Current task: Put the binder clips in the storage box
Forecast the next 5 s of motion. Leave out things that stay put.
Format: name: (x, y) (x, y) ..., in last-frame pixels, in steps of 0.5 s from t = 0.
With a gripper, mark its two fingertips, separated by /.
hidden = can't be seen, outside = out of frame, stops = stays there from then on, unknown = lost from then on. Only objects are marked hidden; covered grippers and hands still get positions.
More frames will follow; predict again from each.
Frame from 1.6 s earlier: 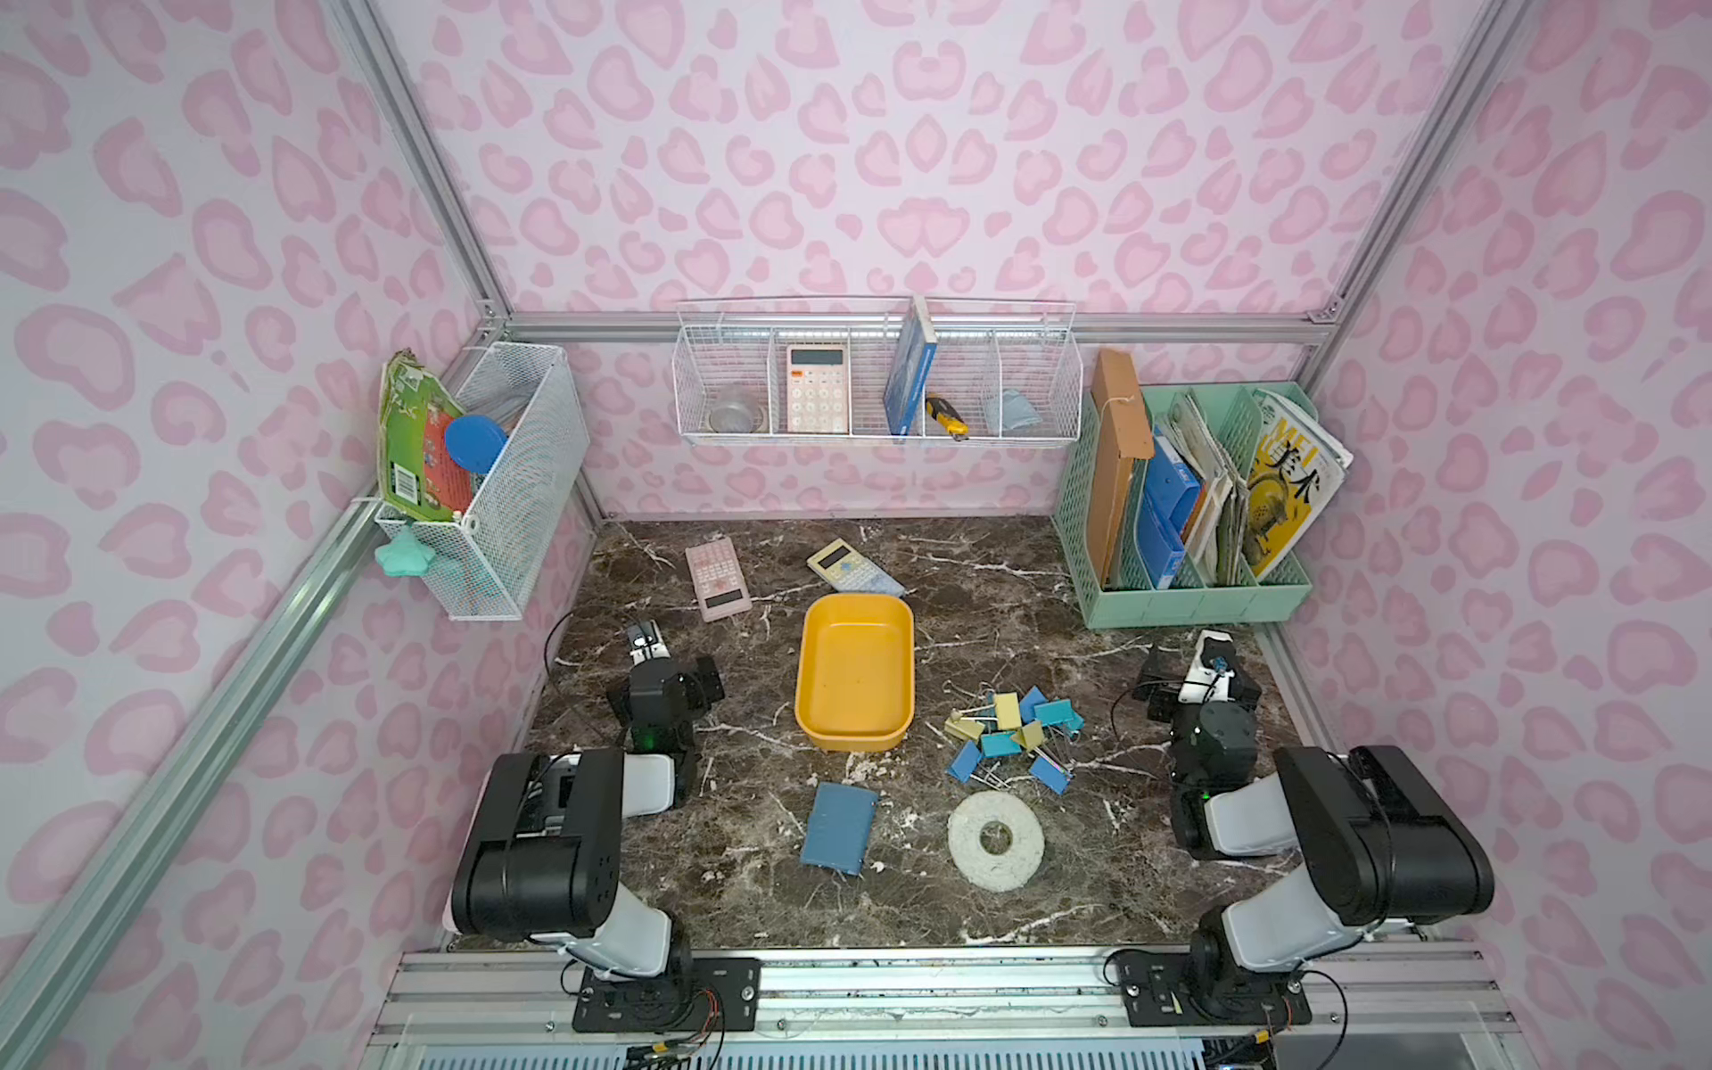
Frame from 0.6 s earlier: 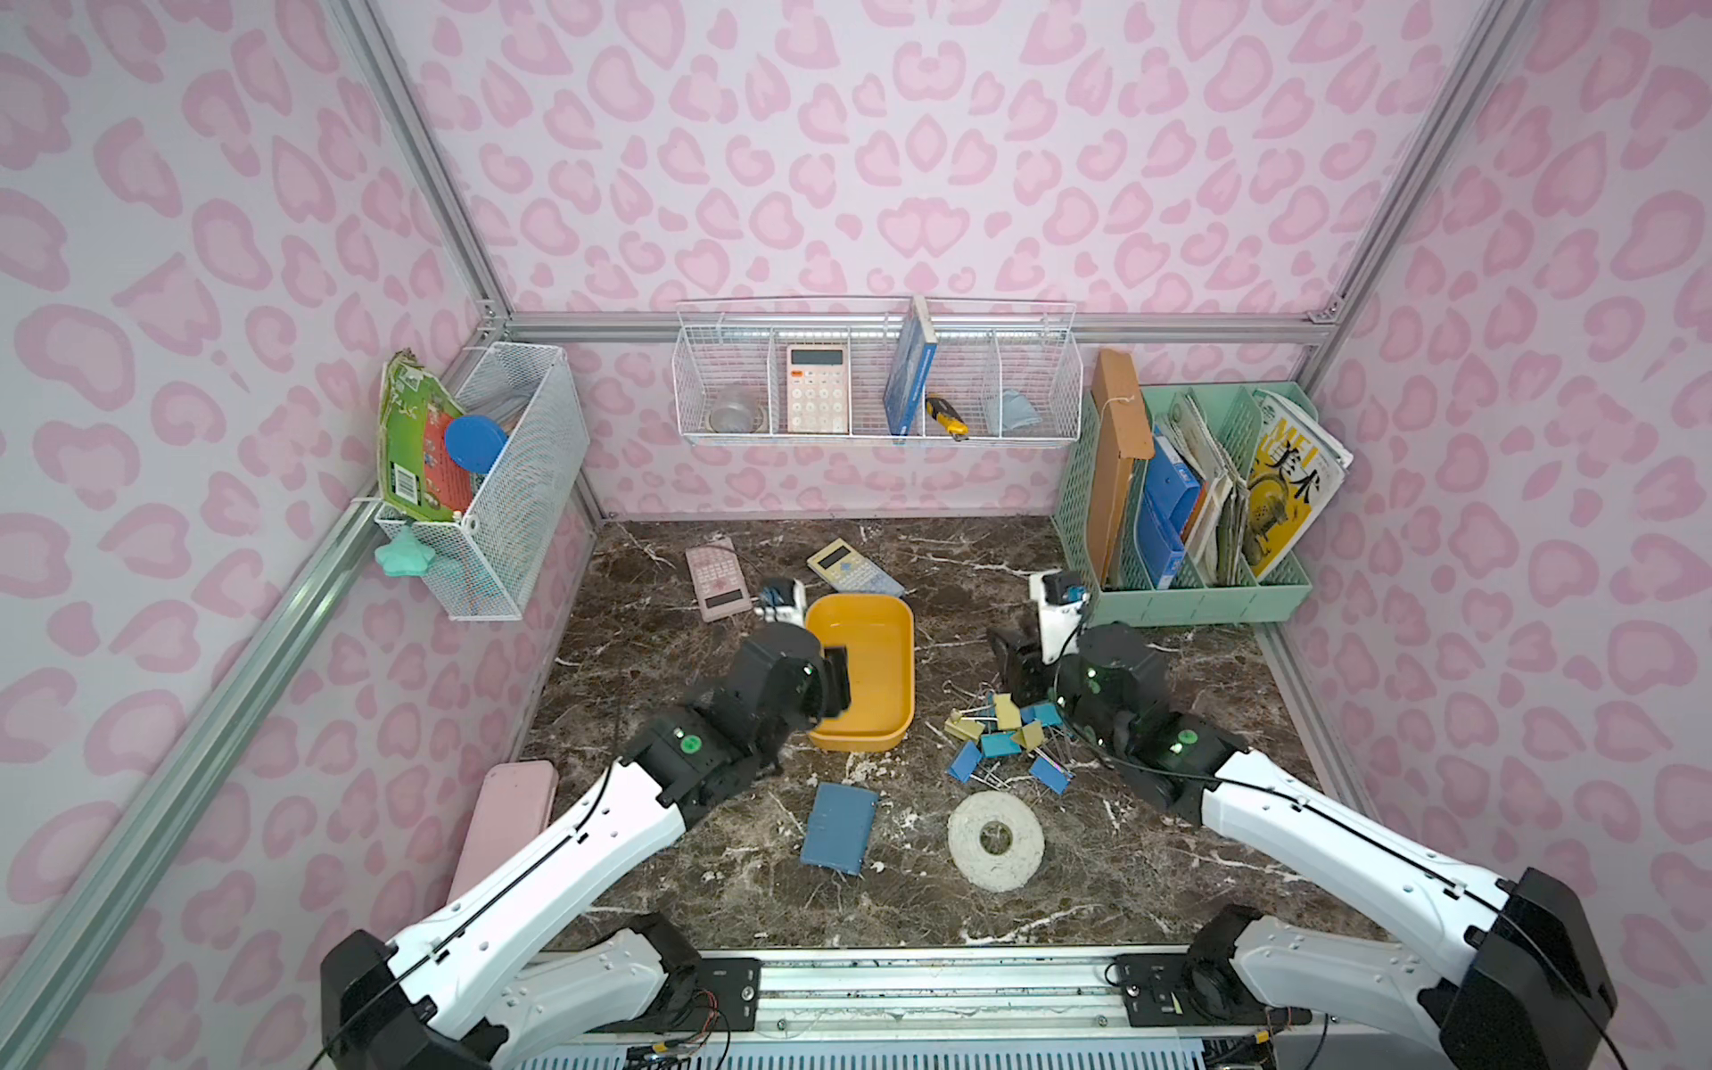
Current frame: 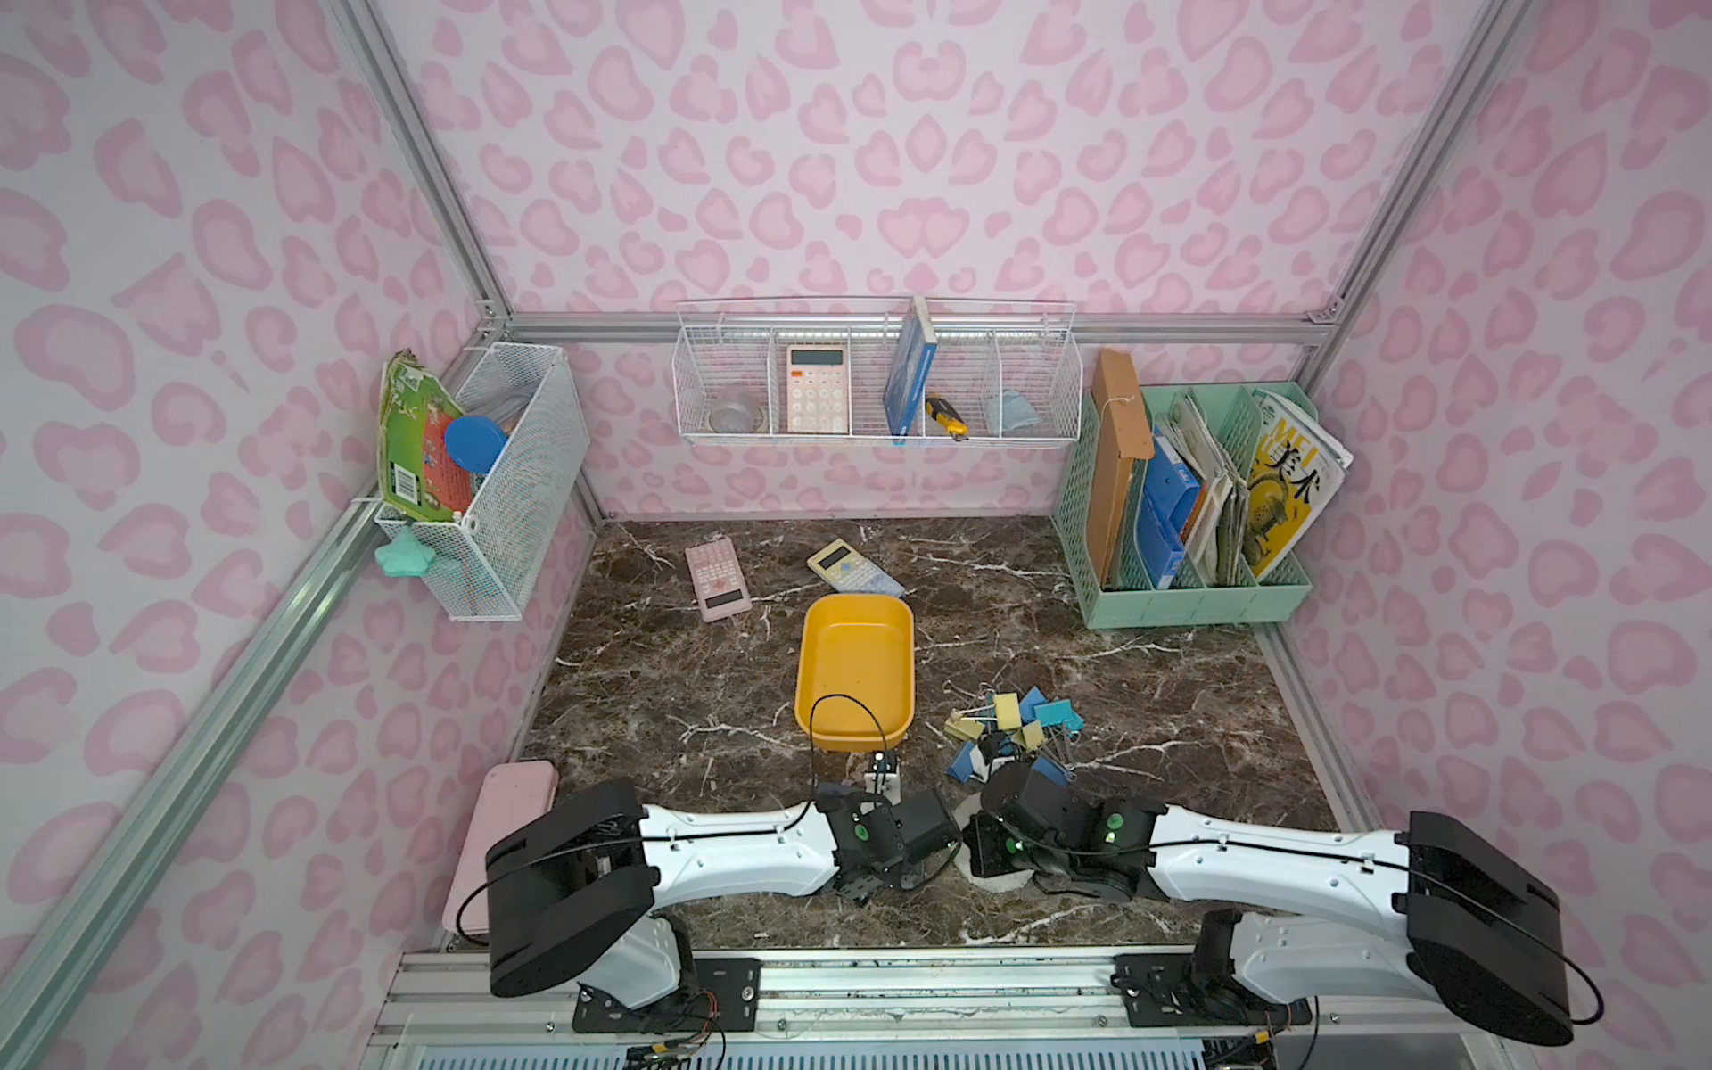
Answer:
yellow storage box: (856, 671) (856, 671) (856, 671) (856, 671) (856, 671) (856, 671) (856, 671) (856, 671) (857, 685) (859, 725) (864, 805)
small blue notebook: hidden hidden hidden (752, 826) (746, 824) hidden hidden (720, 794) (720, 794) (720, 794) hidden
white tape roll: (995, 840) (1055, 837) (1110, 834) stops
left gripper: (931, 802)/(950, 843) (876, 781)/(897, 818) (821, 759)/(844, 791) (769, 731)/(800, 749) (762, 737)/(795, 757) (785, 787)/(807, 823) (769, 749)/(795, 777) (786, 661)/(812, 681) (815, 659)/(832, 688) (829, 712)/(848, 744) (837, 765)/(853, 800)
right gripper: (971, 856)/(976, 824) (1031, 823)/(1041, 788) (1090, 797)/(1103, 760) (1125, 789)/(1141, 753) (1119, 739)/(1143, 707) (1062, 718)/(1078, 686) (977, 693)/(987, 662) (901, 671)/(909, 642) (899, 698)/(906, 667) (902, 752)/(904, 720) (909, 843)/(909, 805)

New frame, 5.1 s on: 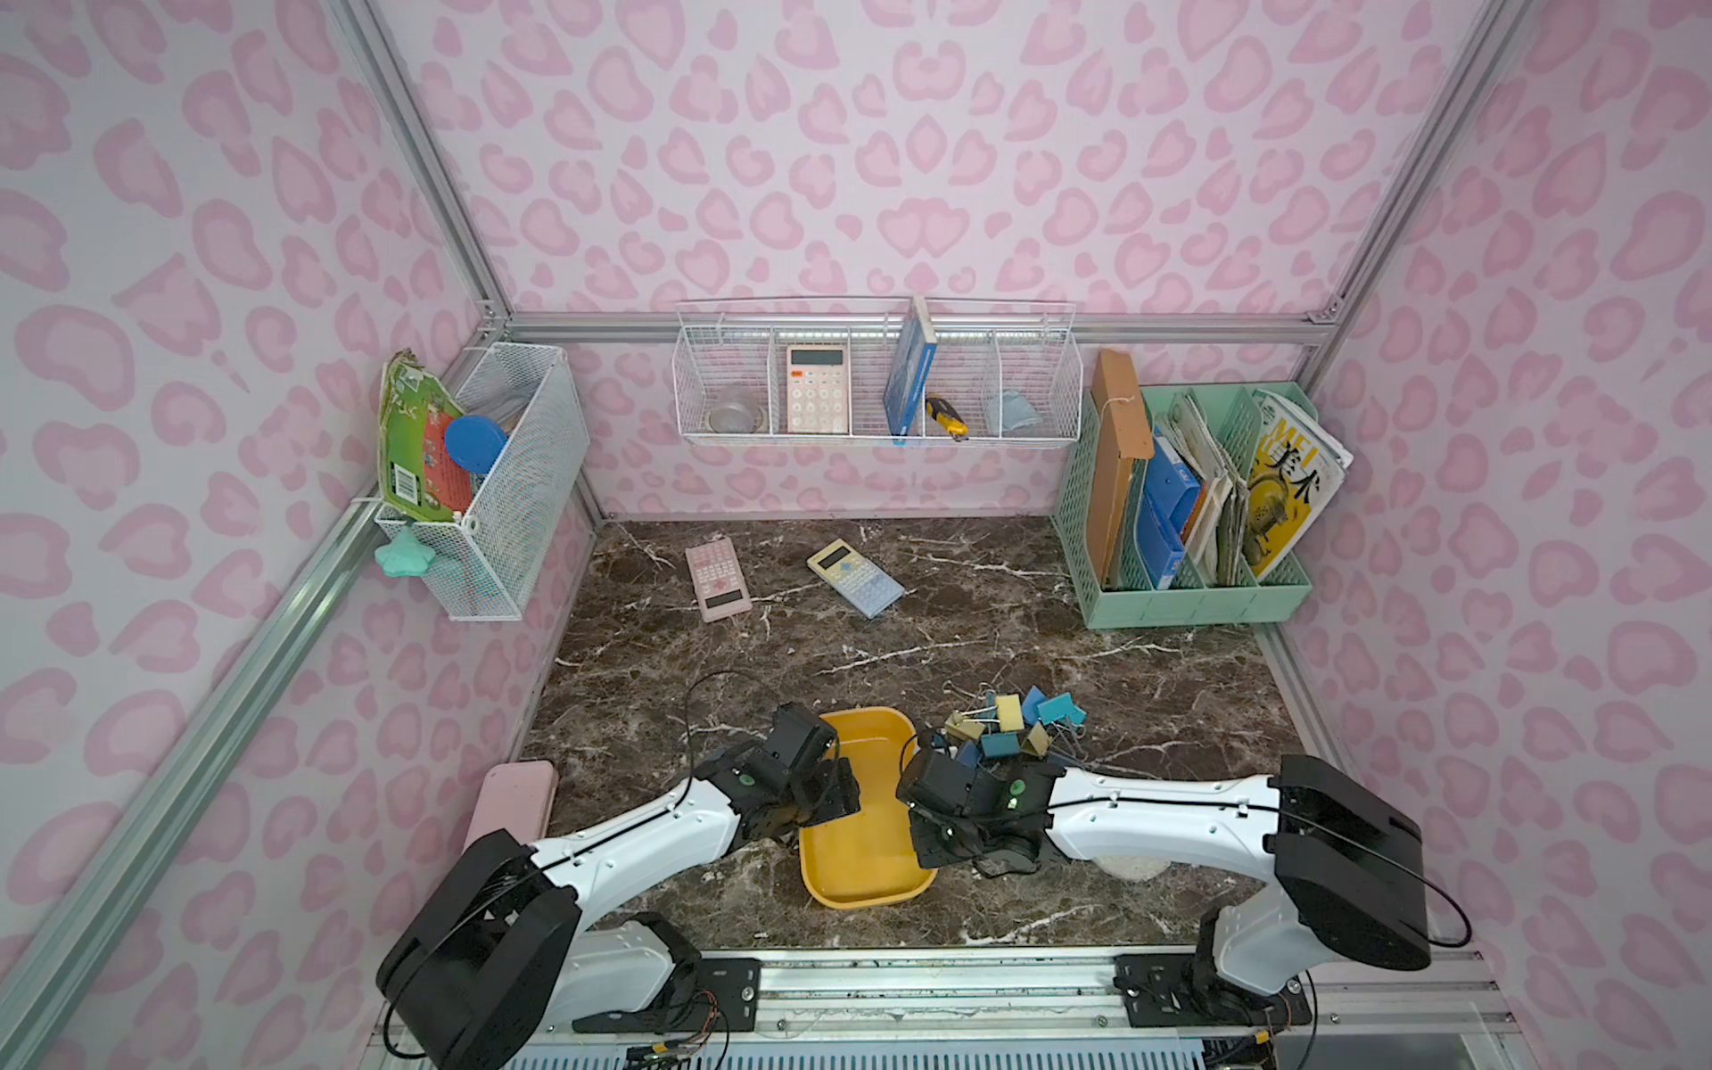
left gripper: (843, 765)/(859, 802) (848, 752)/(863, 791) (853, 740)/(867, 779) (853, 735)/(867, 776) (848, 738)/(861, 781) (842, 738)/(857, 781) (837, 738)/(850, 781) (831, 740)/(845, 783) (827, 741)/(840, 784) (819, 737)/(833, 780) (807, 732)/(820, 774)
right gripper: (915, 851)/(915, 813) (954, 798)/(952, 761) (993, 745)/(989, 710) (1016, 729)/(1009, 695) (1019, 755)/(1011, 720) (1023, 762)/(1014, 727) (1030, 762)/(1019, 727) (1027, 753)/(1015, 720) (1020, 746)/(1007, 713) (958, 765)/(941, 735) (886, 791)/(865, 763)

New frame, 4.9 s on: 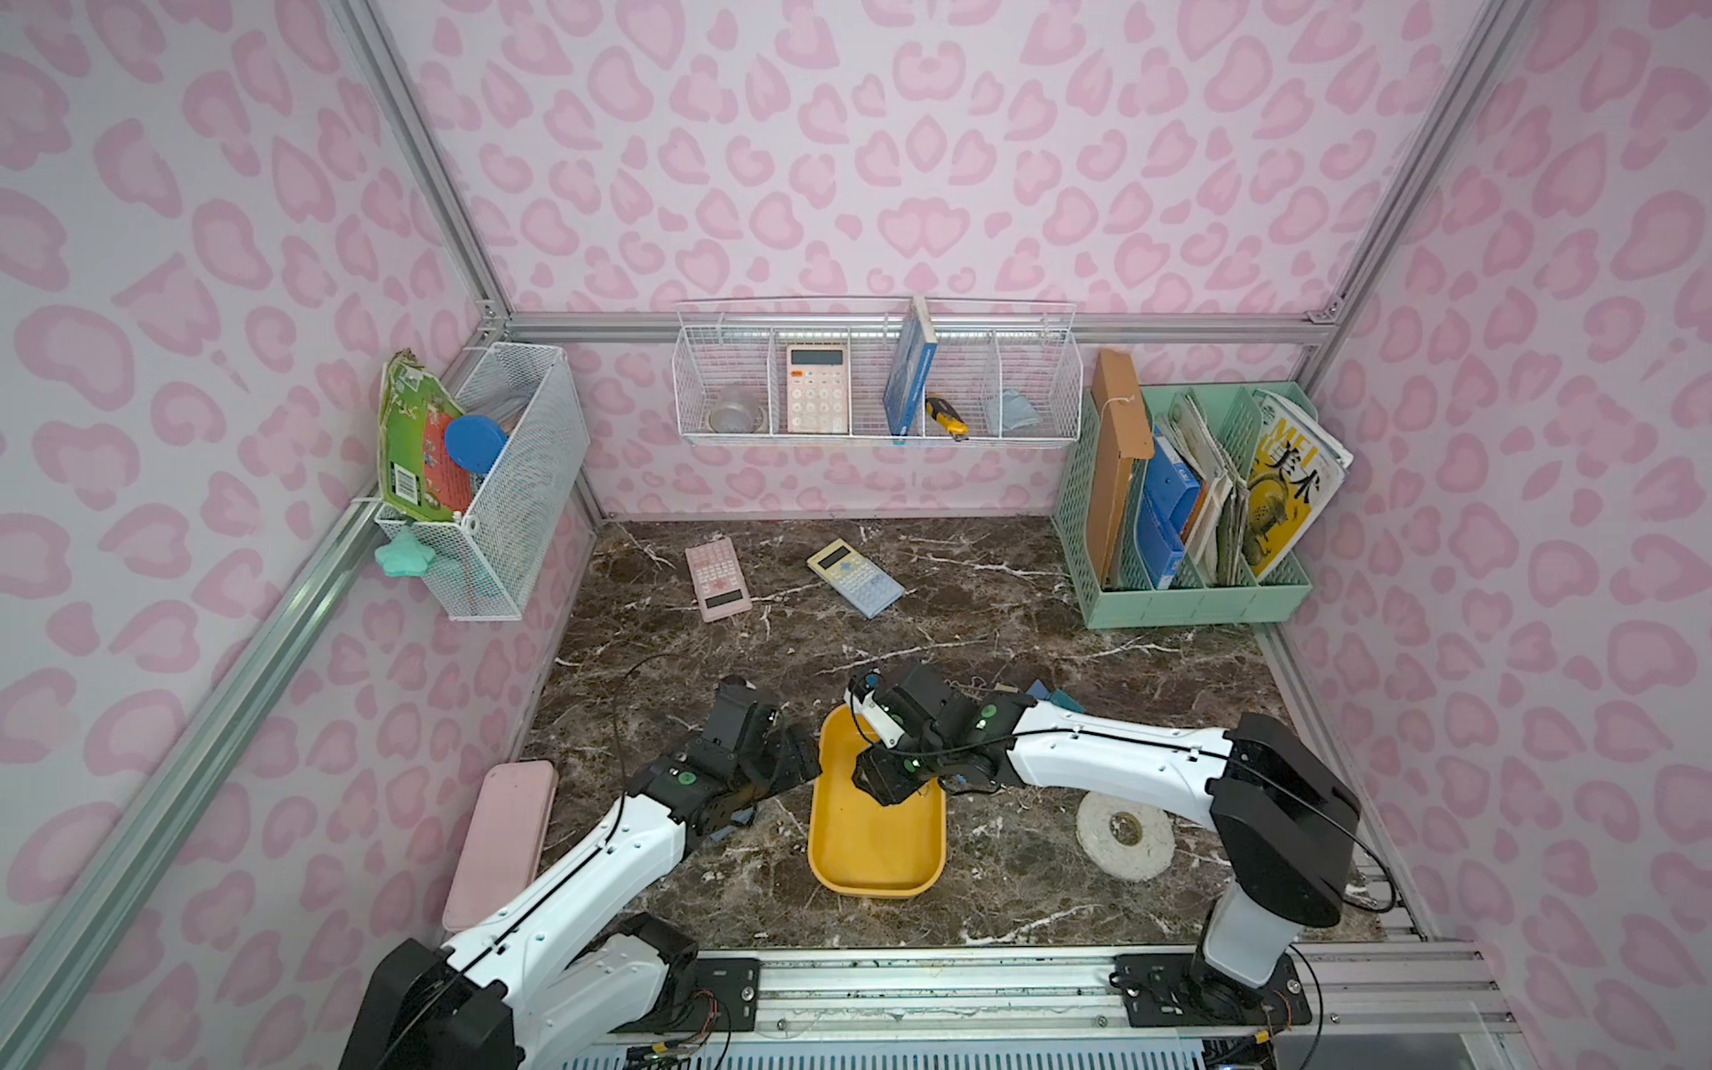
teal binder clip: hidden hidden (990, 733) (990, 733) hidden hidden hidden hidden hidden (909, 821) (909, 821)
right gripper: (877, 800)/(856, 773) (919, 756)/(903, 724) (963, 755)/(949, 720) (989, 781)/(975, 747) (986, 773)/(972, 741) (982, 765)/(966, 734) (980, 764)/(963, 732) (953, 778)/(930, 742) (918, 821)/(891, 788) (954, 807)/(926, 776) (990, 813)/(967, 790)

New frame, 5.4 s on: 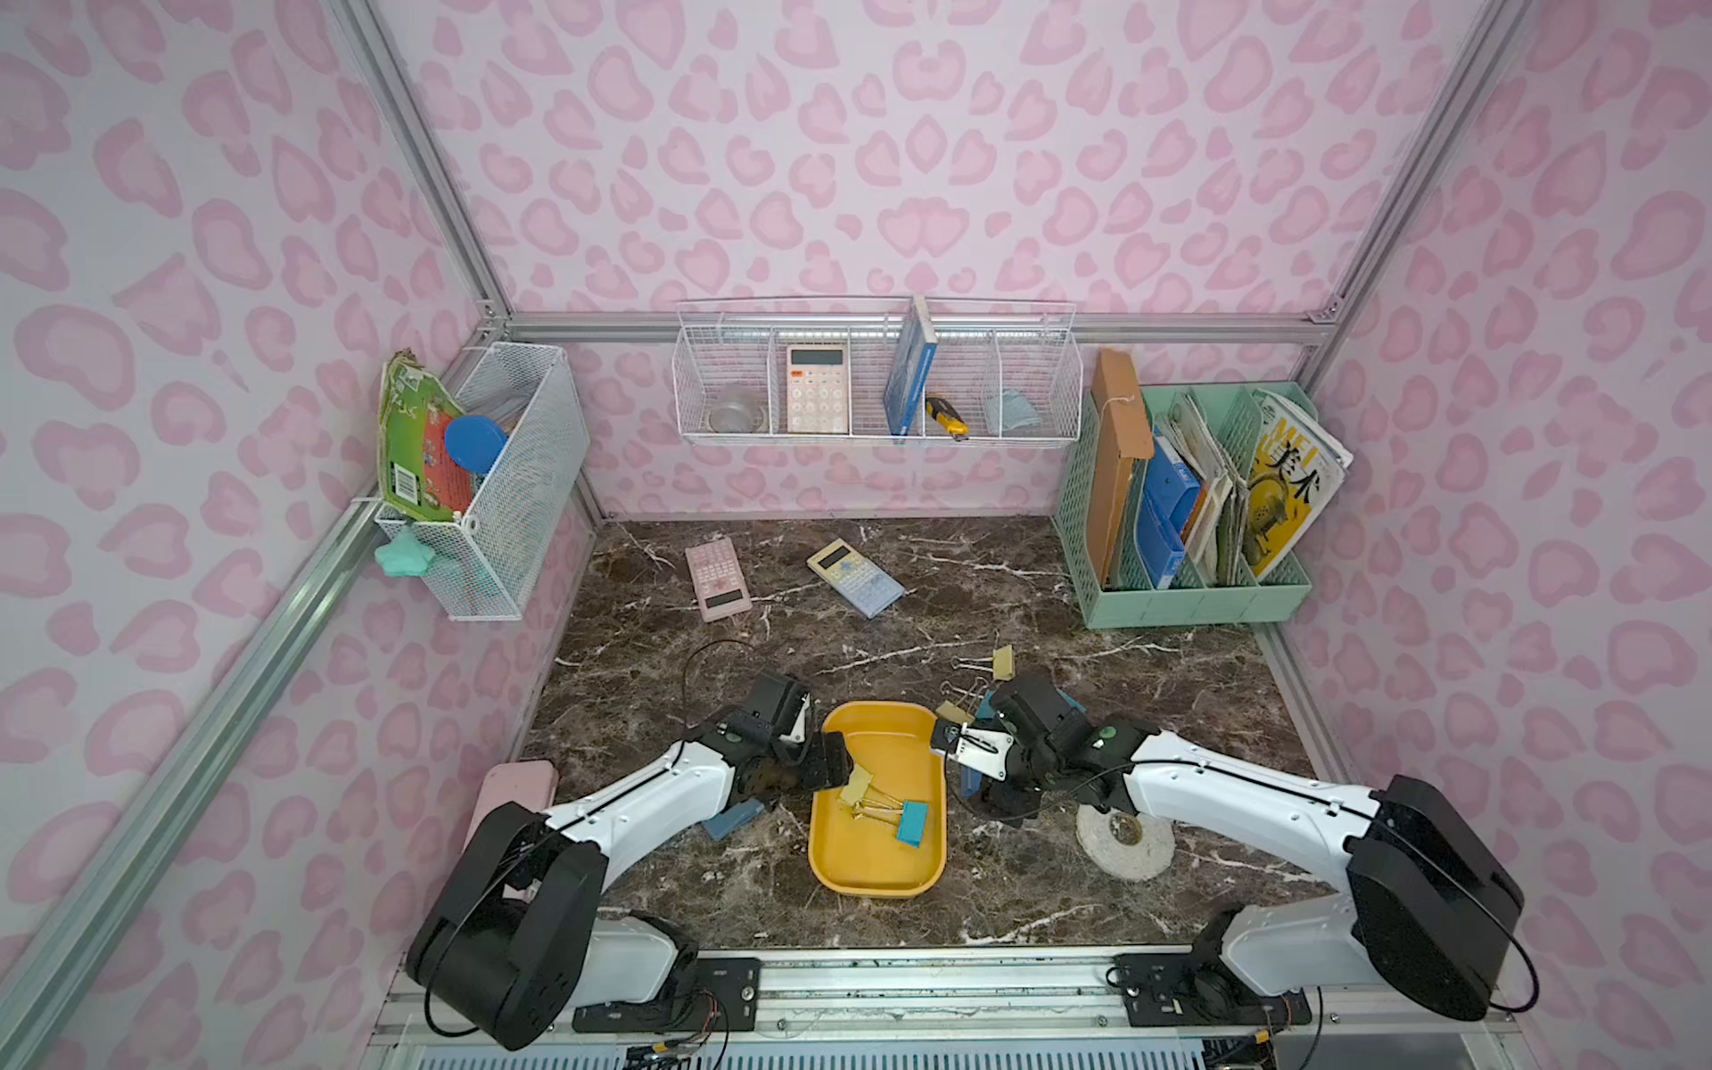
blue binder clip: (974, 778) (963, 781) hidden hidden hidden (880, 784) (878, 793) stops
right gripper: (992, 811)/(971, 784) (979, 811)/(960, 784) (971, 800)/(955, 776) (945, 804)/(928, 780) (918, 808)/(900, 784) (918, 802)/(901, 776) (990, 768)/(978, 737) (1043, 746)/(1035, 712) stops

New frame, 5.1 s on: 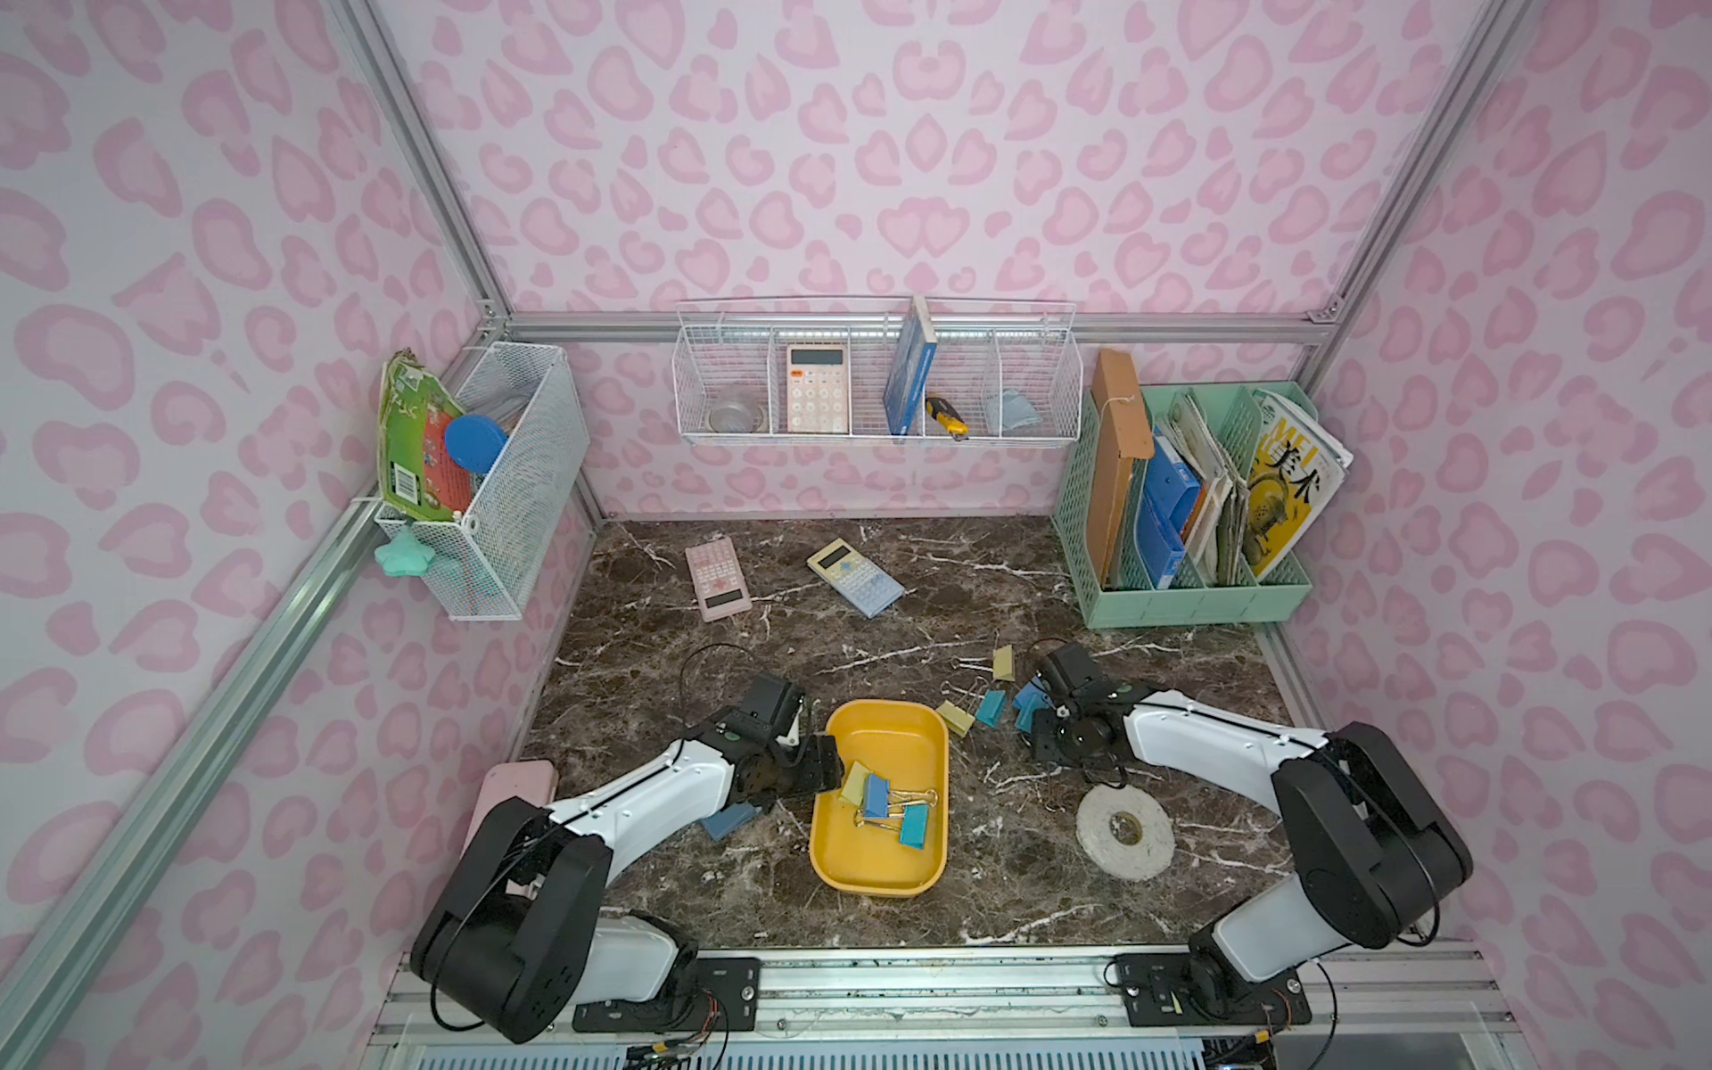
right gripper: (1041, 754)/(1035, 722) (1038, 752)/(1033, 720) (1000, 746)/(992, 712) (905, 766)/(895, 730) (925, 762)/(913, 728) (996, 742)/(978, 711) (1039, 745)/(1012, 718) (1043, 752)/(1017, 728) (1043, 750)/(1019, 726) (1041, 741)/(1017, 717) (1009, 734)/(981, 710)

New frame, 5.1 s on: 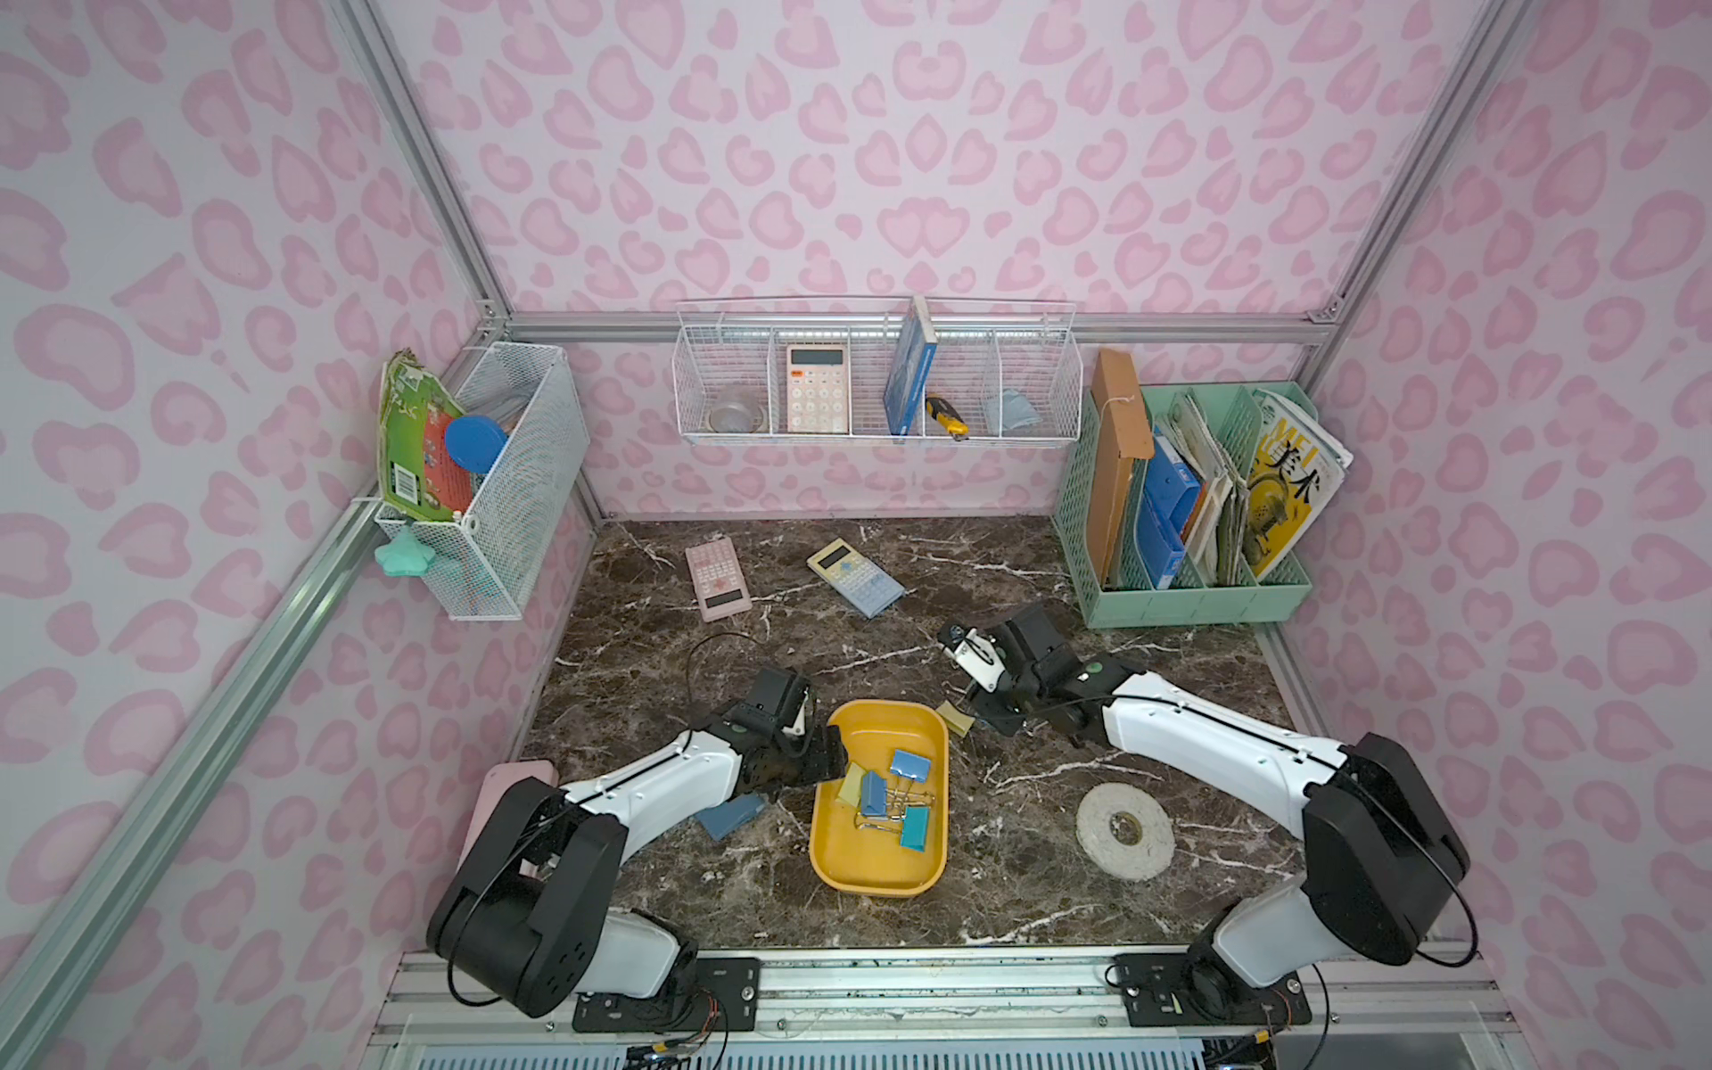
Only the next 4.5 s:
right gripper: (1003, 733)/(974, 709) (928, 788)/(899, 764) (918, 779)/(890, 751) (1000, 726)/(985, 693) (1055, 710)/(1053, 677) (1052, 699)/(1055, 666) (1056, 683)/(1063, 651) (1056, 686)/(1062, 654) (1042, 674)/(1049, 644) (1038, 668)/(1044, 638)

